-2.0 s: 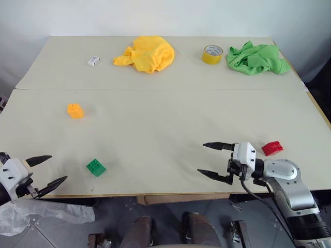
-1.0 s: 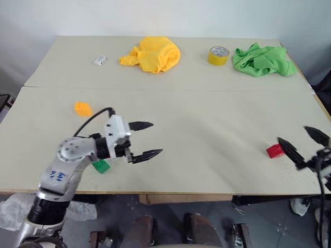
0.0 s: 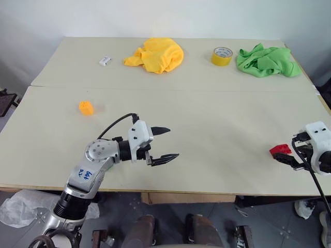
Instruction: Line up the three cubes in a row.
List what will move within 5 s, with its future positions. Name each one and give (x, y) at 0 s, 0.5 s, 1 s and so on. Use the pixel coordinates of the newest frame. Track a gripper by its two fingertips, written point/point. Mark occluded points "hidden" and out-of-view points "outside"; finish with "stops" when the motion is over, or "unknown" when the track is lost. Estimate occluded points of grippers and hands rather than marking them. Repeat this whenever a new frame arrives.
red toy brick: (280, 151) (246, 149) (213, 147) (204, 142) (203, 142) (203, 143) (201, 142) (204, 143) (207, 143) stops
green toy brick: (104, 164) (103, 164) (101, 165) (99, 166) (97, 167) (96, 167) (95, 169) (98, 162) (127, 132) (168, 137) (173, 140)
orange toy brick: (86, 108) (84, 108) (82, 108) (78, 110) (76, 110) (76, 111) (73, 112) (77, 111) (82, 109) stops
left gripper: (171, 130)/(179, 154) (166, 128)/(174, 153) (161, 127)/(169, 152) (158, 130)/(167, 154) (140, 125)/(150, 150) (21, 156)/(42, 169) (69, 162)/(87, 178) (92, 162)/(100, 169) (121, 128)/(126, 141) (164, 133)/(163, 144) (170, 135)/(169, 145)
right gripper: (285, 148)/(273, 156) (249, 144)/(243, 154) (213, 139)/(213, 153) (203, 135)/(203, 147) (199, 132)/(204, 157) (186, 142)/(190, 172) (196, 137)/(200, 167) (201, 139)/(204, 169) (215, 145)/(217, 174) (229, 150)/(226, 178) (234, 143)/(227, 170)

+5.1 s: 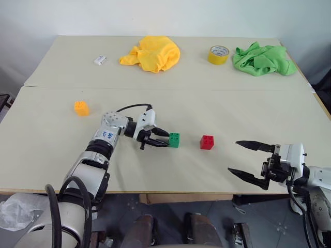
orange toy brick: (81, 109) (79, 109) (75, 112) (82, 108) (78, 109) (79, 107) (107, 115) (135, 128) (144, 133) (147, 136) (147, 136)
left gripper: (171, 135)/(170, 145) (150, 121)/(153, 138) (70, 114)/(90, 125) (43, 139)/(69, 138) (68, 105)/(85, 101) (72, 107)/(85, 105) (109, 111)/(115, 118) (142, 124)/(142, 135) (151, 129)/(150, 141) (152, 126)/(151, 142) (128, 122)/(130, 144)
right gripper: (235, 142)/(228, 168) (227, 134)/(220, 161) (202, 122)/(197, 150) (192, 123)/(188, 152) (187, 129)/(184, 159) (186, 135)/(181, 165) (201, 135)/(194, 164) (211, 139)/(203, 166) (212, 144)/(204, 171) (213, 146)/(205, 174) (223, 134)/(217, 162)

